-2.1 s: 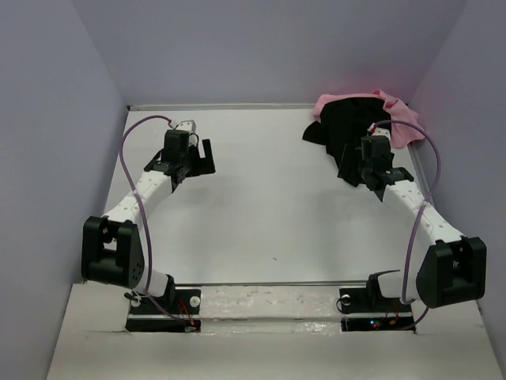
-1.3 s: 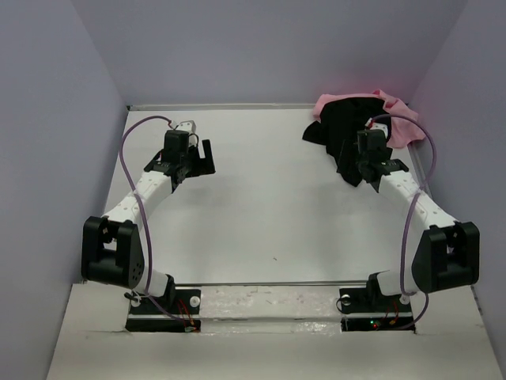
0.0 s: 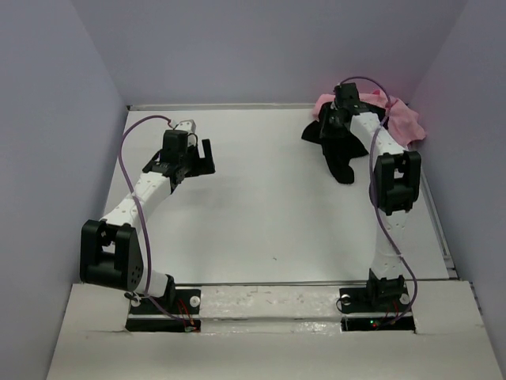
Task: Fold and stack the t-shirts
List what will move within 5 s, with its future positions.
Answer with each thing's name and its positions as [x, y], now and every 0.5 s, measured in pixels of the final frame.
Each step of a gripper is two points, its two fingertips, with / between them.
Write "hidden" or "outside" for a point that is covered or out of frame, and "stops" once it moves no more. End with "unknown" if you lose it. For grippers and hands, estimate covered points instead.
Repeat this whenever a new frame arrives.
black t-shirt: [344, 135] [289, 154] [260, 176] [263, 177] [263, 177] [263, 177] [263, 177] [264, 177] [263, 171] [259, 142] [254, 135]
robot's left gripper: [189, 168]/[214, 166] [192, 166]/[216, 163] [192, 165]/[216, 163] [203, 170]/[225, 167] [210, 169]/[231, 164] [210, 163]/[228, 160] [221, 162]/[240, 159] [237, 169]/[237, 169] [227, 159]/[227, 159] [214, 124]/[214, 124] [209, 117]/[209, 117]
robot's right gripper: [322, 137]/[322, 137] [264, 134]/[264, 134] [279, 124]/[298, 131] [295, 174]/[317, 177] [293, 163]/[314, 165] [290, 163]/[311, 165] [283, 171]/[304, 172] [285, 168]/[300, 170] [299, 167]/[299, 167] [327, 117]/[327, 117] [329, 110]/[329, 110]

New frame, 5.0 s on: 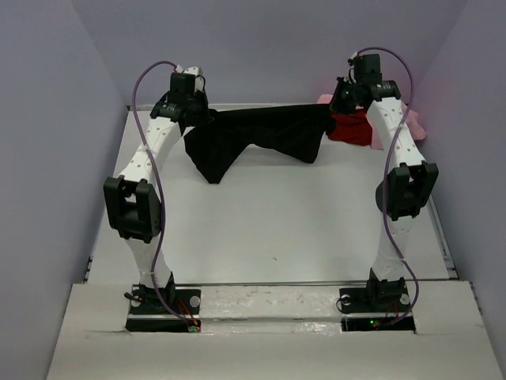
black t-shirt: [255, 135] [253, 137] [253, 145] [272, 184] [274, 190] [275, 196] [277, 200] stops
robot's left gripper: [209, 118]/[209, 118] [207, 115]/[207, 115] [213, 128]/[213, 128] [256, 173]/[256, 173] [286, 185]/[286, 185] [284, 171]/[307, 175] [228, 147]/[252, 147] [216, 157]/[236, 154] [227, 154]/[236, 152] [224, 155]/[238, 153] [223, 158]/[232, 157]
robot's right gripper: [329, 110]/[329, 110] [328, 122]/[328, 122] [323, 126]/[323, 126] [288, 131]/[288, 131] [241, 145]/[241, 145] [250, 122]/[255, 136] [286, 136]/[301, 147] [306, 162]/[327, 168] [310, 195]/[330, 202] [307, 192]/[326, 198] [306, 190]/[325, 197]

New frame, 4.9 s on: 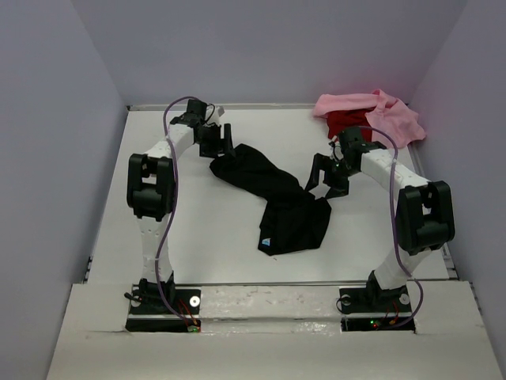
black t-shirt: [277, 200] [277, 200] [277, 200] [282, 180] [269, 158] [271, 143] [270, 168] [281, 227] [281, 238] [275, 228] [274, 214]
robot's left gripper: [219, 157]/[236, 156] [230, 165]/[230, 165] [229, 159]/[229, 159] [223, 139]/[223, 139] [197, 113]/[197, 113] [182, 124]/[182, 124] [178, 149]/[178, 149] [163, 189]/[163, 189] [192, 194]/[192, 194] [207, 185]/[207, 185] [197, 170]/[218, 162]
robot's right gripper: [306, 190]/[325, 197] [306, 193]/[323, 200] [311, 198]/[311, 198] [305, 156]/[305, 156] [309, 140]/[309, 140] [320, 106]/[320, 106] [335, 142]/[335, 142] [350, 182]/[350, 182] [319, 190]/[319, 190] [303, 172]/[303, 172] [298, 155]/[315, 161]

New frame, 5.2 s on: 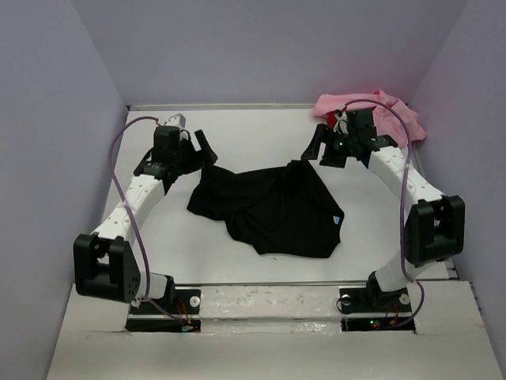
robot's left gripper: [194, 165]/[216, 157] [197, 183]/[221, 179] [204, 201]/[229, 201] [210, 215]/[233, 211] [212, 212]/[233, 206] [213, 216]/[232, 212] [214, 214]/[232, 209] [220, 212]/[226, 210] [223, 217]/[223, 217] [224, 198]/[224, 198] [224, 196]/[224, 196]
robot's right gripper: [302, 157]/[319, 163] [301, 178]/[318, 184] [297, 173]/[314, 179] [298, 173]/[314, 179] [298, 173]/[314, 179] [298, 173]/[314, 179] [298, 173]/[314, 179] [297, 174]/[314, 179] [297, 174]/[314, 179] [289, 181]/[305, 187] [269, 179]/[288, 177]

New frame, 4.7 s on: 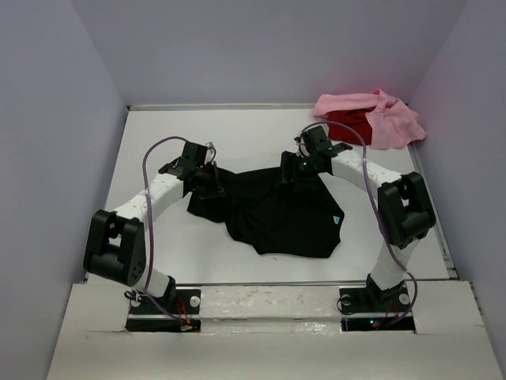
black t-shirt: [274, 209] [274, 209] [274, 209] [274, 209] [274, 209] [273, 209] [267, 203] [261, 193] [257, 193] [256, 202] [252, 214]
robot's left gripper: [225, 194]/[225, 194] [223, 195]/[223, 195] [218, 194]/[218, 194] [216, 193]/[216, 193] [213, 189]/[213, 189] [209, 186]/[209, 186] [214, 149]/[214, 149] [199, 121]/[199, 121] [191, 143]/[191, 143] [163, 160]/[163, 160] [75, 171]/[75, 171]
robot's right gripper: [276, 187]/[292, 190] [276, 169]/[297, 162] [280, 176]/[298, 162] [283, 183]/[298, 172] [285, 186]/[288, 184] [284, 184]/[284, 184] [300, 174]/[300, 174] [339, 147]/[339, 147] [322, 161]/[322, 161] [348, 176]/[348, 176] [431, 150]/[431, 150]

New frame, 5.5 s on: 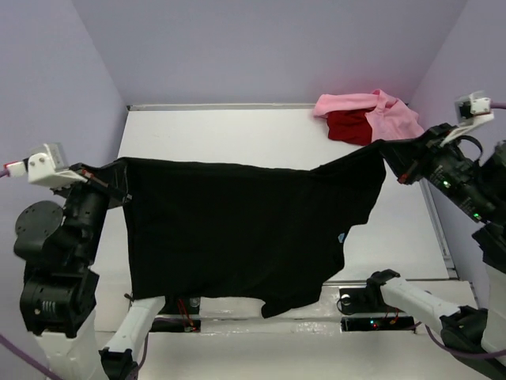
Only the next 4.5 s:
black t-shirt: [245, 226] [244, 223] [243, 221] [244, 217] [247, 215] [250, 206] [248, 202] stops
robot's left gripper: [125, 156]/[125, 156] [161, 168]/[161, 168] [180, 166]/[180, 166] [185, 141]/[185, 141] [187, 148]/[187, 148] [185, 138]/[185, 138] [183, 138]/[187, 138] [182, 133]/[190, 131] [163, 139]/[179, 132] [166, 151]/[181, 143]
robot's right gripper: [379, 135]/[379, 135] [326, 161]/[326, 161] [307, 159]/[307, 159] [305, 146]/[305, 146] [321, 153]/[321, 153] [334, 145]/[334, 145] [314, 138]/[338, 140] [329, 138]/[348, 148] [316, 148]/[330, 159] [317, 152]/[330, 163]

